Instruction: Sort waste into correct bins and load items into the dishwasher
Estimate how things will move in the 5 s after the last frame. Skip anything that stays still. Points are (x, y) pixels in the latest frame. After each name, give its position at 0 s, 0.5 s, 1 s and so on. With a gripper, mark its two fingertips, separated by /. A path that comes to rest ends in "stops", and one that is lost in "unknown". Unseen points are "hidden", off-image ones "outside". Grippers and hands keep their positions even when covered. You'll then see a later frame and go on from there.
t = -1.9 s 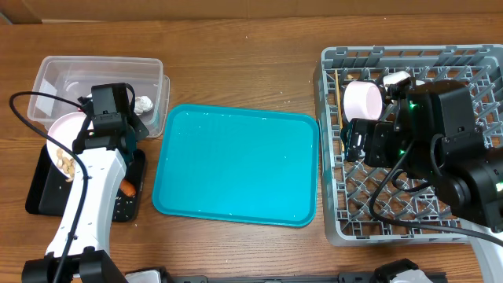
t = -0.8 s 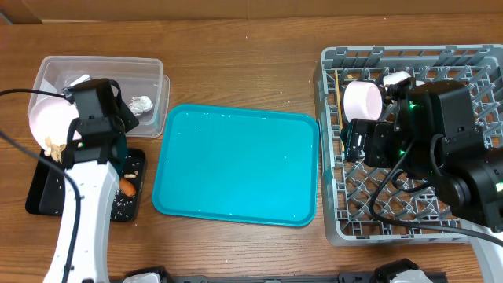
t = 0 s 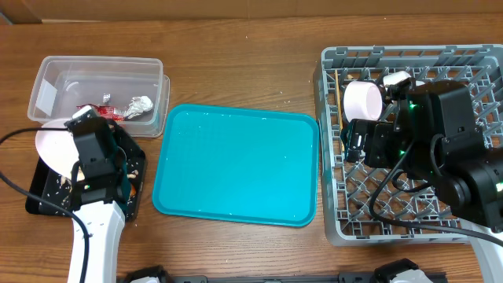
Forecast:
pink plate: (67, 149) (75, 139) (64, 148) (56, 159) (62, 153) (75, 138) (83, 139) (88, 138) (103, 110) (202, 58) (352, 41)
rice and peanut scraps: (82, 182) (91, 189) stops
robot's left gripper: (111, 137)/(111, 137) (116, 130)/(117, 130) (110, 138)/(110, 138) (103, 156)/(103, 156) (100, 150)/(100, 150) (109, 143)/(109, 143) (118, 148)/(118, 148) (121, 147)/(122, 147) (120, 123)/(121, 123) (201, 73)/(201, 73) (356, 62)/(356, 62)
robot's right gripper: (345, 142)/(392, 142) (345, 142)/(392, 142) (345, 142)/(392, 142) (344, 142)/(392, 142) (345, 142)/(392, 142) (345, 142)/(392, 142) (344, 141)/(391, 141) (343, 136)/(390, 136) (342, 134)/(388, 135) (415, 100)/(465, 123) (423, 116)/(473, 141)

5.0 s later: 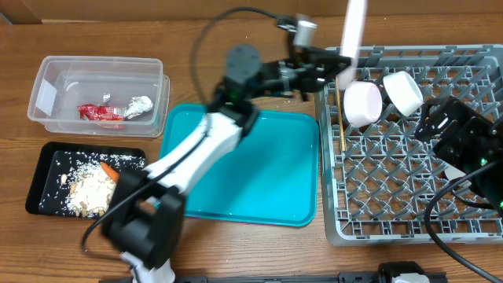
pink plate: (352, 41) (383, 66) (393, 87) (390, 107) (386, 127) (378, 128) (371, 129) (366, 130) stops
robot's left gripper: (356, 62)/(356, 62) (397, 82)/(397, 82) (410, 89)/(410, 89) (407, 100)/(407, 100) (392, 109)/(395, 106) (385, 94)/(409, 77) (280, 41)/(313, 29) (128, 92)/(174, 81) (106, 105)/(154, 95) (115, 105)/(159, 94) (126, 109)/(167, 98)
robot's right gripper: (423, 116)/(473, 141) (422, 122)/(472, 147) (421, 125)/(472, 151) (421, 125)/(471, 151) (421, 125)/(472, 151) (421, 125)/(472, 151) (419, 122)/(471, 145) (345, 112)/(387, 108) (310, 112)/(352, 98) (332, 116)/(377, 104) (396, 137)/(456, 126)

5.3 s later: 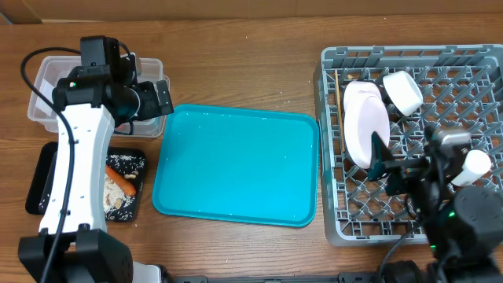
robot's left gripper: (132, 114)/(171, 103) (136, 117)/(173, 106) (136, 117)/(173, 106) (136, 117)/(173, 106) (139, 113)/(180, 108) (96, 86)/(155, 93) (96, 154)/(154, 156) (126, 163)/(174, 166) (145, 163)/(188, 168) stops
robot's right gripper: (370, 140)/(420, 133) (361, 161)/(406, 156) (354, 163)/(396, 158) stops

